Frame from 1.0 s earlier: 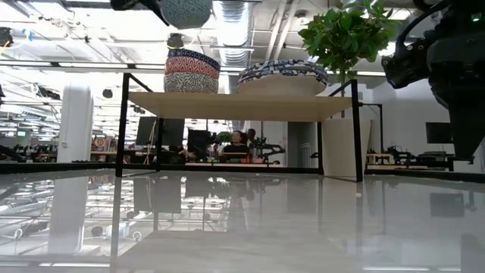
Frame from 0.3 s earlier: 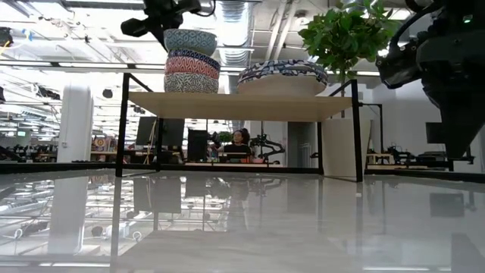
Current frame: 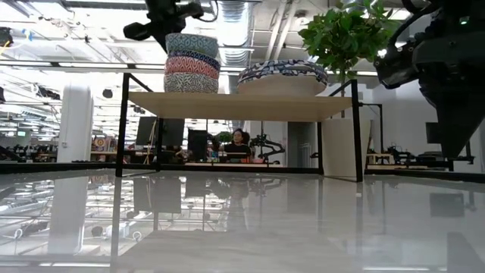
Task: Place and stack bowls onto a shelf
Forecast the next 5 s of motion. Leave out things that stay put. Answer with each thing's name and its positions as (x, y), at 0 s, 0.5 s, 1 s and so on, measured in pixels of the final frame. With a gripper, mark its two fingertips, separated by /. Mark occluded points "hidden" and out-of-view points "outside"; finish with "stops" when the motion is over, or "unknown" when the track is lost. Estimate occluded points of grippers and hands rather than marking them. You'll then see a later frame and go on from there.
teal patterned bowl: (192, 46) (200, 52) (206, 50) stops
navy patterned bowl: (192, 64) (202, 66) (207, 66) stops
red patterned bowl: (192, 71) (200, 71) (203, 72) stops
black and white patterned bowl: (191, 85) (199, 85) (203, 85) stops
robot's left gripper: (176, 58)/(176, 58) (180, 65)/(182, 65) (193, 61)/(200, 57) (190, 55)/(198, 49) (184, 10)/(190, 1) outside outside outside (114, 19)/(108, 5) (117, 33)/(106, 18) (119, 61)/(110, 49)
robot's right gripper: (450, 151)/(450, 151) (451, 151)/(451, 151) (450, 151)/(451, 151) (450, 151)/(450, 151) (400, 61)/(399, 62) outside outside outside (393, 24)/(392, 26) (384, 47)/(384, 48) (377, 74)/(377, 75)

